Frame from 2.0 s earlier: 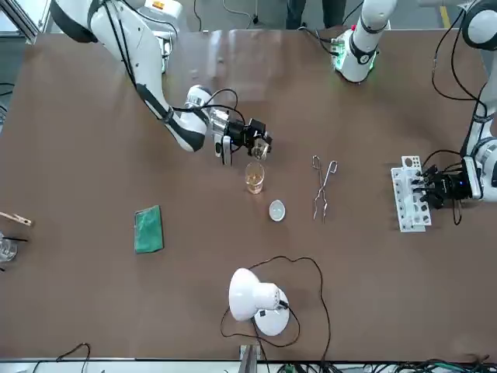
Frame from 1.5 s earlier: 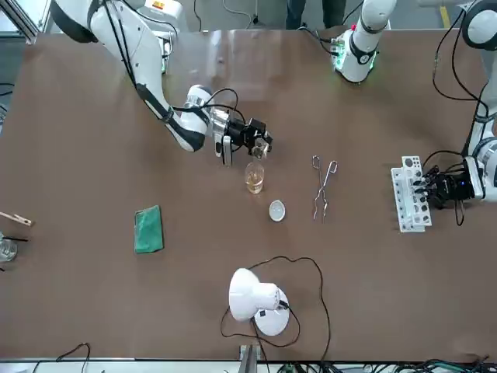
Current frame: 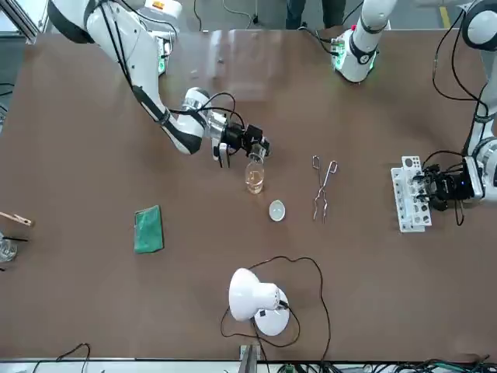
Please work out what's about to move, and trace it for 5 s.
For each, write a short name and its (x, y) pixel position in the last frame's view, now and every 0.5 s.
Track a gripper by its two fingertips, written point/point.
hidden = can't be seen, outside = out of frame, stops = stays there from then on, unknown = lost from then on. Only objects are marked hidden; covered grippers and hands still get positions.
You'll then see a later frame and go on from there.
left gripper: (269, 145)/(264, 155) (269, 145)/(264, 155) (269, 147)/(264, 155) (269, 149)/(264, 155) (269, 152)/(264, 154) (268, 155)/(264, 153) (268, 157)/(264, 150) (269, 155)/(265, 148) stops
right gripper: (412, 178)/(415, 197) (429, 168)/(435, 195) (445, 156)/(451, 189) (457, 146)/(462, 184) (451, 136)/(456, 178) (435, 137)/(445, 180) (423, 137)/(445, 173) (425, 140)/(456, 164) (428, 143)/(467, 155) (426, 144)/(464, 150) (420, 139)/(458, 143)

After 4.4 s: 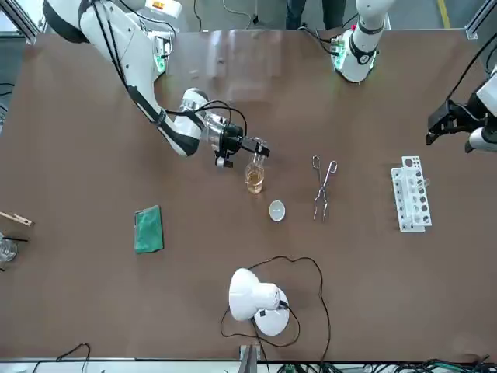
small glass beaker: (259, 152) (258, 152) (252, 151) (239, 160) (221, 169) (202, 163) (184, 158) (162, 154) (141, 153) (128, 157) (123, 162)
left gripper: (269, 154)/(266, 147) (269, 154)/(265, 147) (264, 146)/(259, 152) (250, 151)/(244, 165) (232, 159)/(225, 174) (213, 154)/(207, 171) (195, 149)/(188, 167) (173, 146)/(167, 164) (152, 147)/(146, 164) (140, 153)/(135, 168) (135, 159)/(130, 174)
right gripper: (427, 145)/(466, 152) (419, 141)/(457, 144) (423, 134)/(463, 140) (421, 137)/(461, 142) (424, 138)/(461, 144) (428, 140)/(465, 144) (432, 141)/(469, 145) (433, 141)/(471, 145) (436, 145)/(474, 148) (438, 151)/(476, 154) (440, 156)/(477, 158)

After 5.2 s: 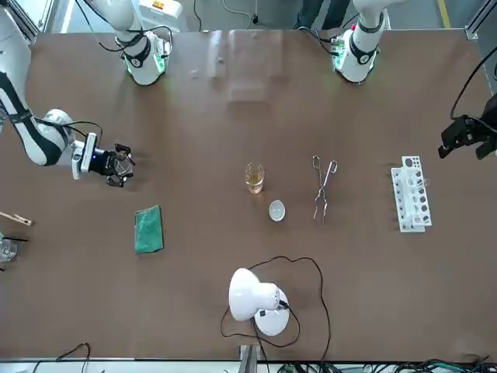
left gripper: (134, 162)/(130, 177) (136, 167)/(133, 181) (138, 168)/(135, 182) (139, 167)/(137, 182) (140, 166)/(138, 181) (140, 166)/(138, 180) (139, 165)/(138, 180) (140, 164)/(138, 181) (141, 163)/(140, 182) stops
right gripper: (440, 158)/(478, 159) (438, 159)/(476, 159) (436, 160)/(474, 161) (436, 161)/(473, 161) (432, 163)/(469, 164) (429, 166)/(466, 167) (428, 169)/(465, 170) (429, 169)/(466, 170) (432, 169)/(470, 170) (436, 169)/(474, 170) (439, 169)/(477, 169)

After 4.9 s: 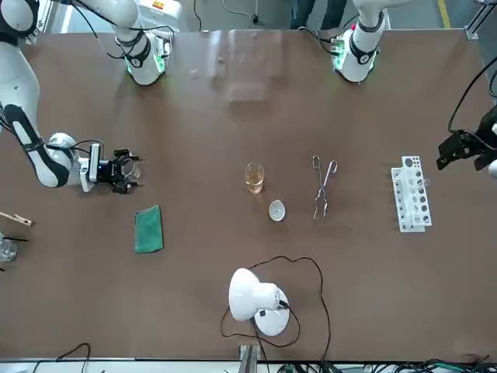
left gripper: (144, 159)/(142, 186) (144, 158)/(142, 184) (143, 157)/(141, 183) (138, 152)/(136, 181) (124, 147)/(123, 178) (109, 142)/(110, 176) (107, 138)/(106, 173) (105, 135)/(100, 170) (104, 138)/(92, 166) (101, 132)/(82, 152) (96, 122)/(72, 136)

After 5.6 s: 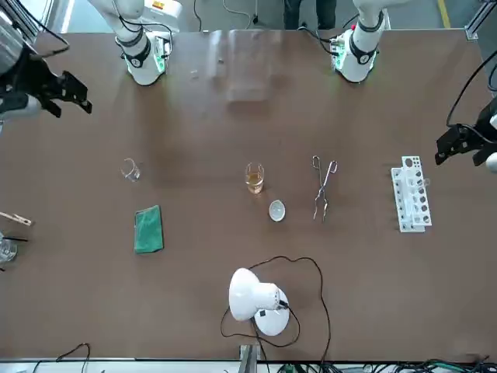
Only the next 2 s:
left gripper: (91, 111)/(60, 116) (75, 101)/(40, 104) (72, 116)/(37, 118) (74, 131)/(39, 132) (75, 133)/(40, 134)

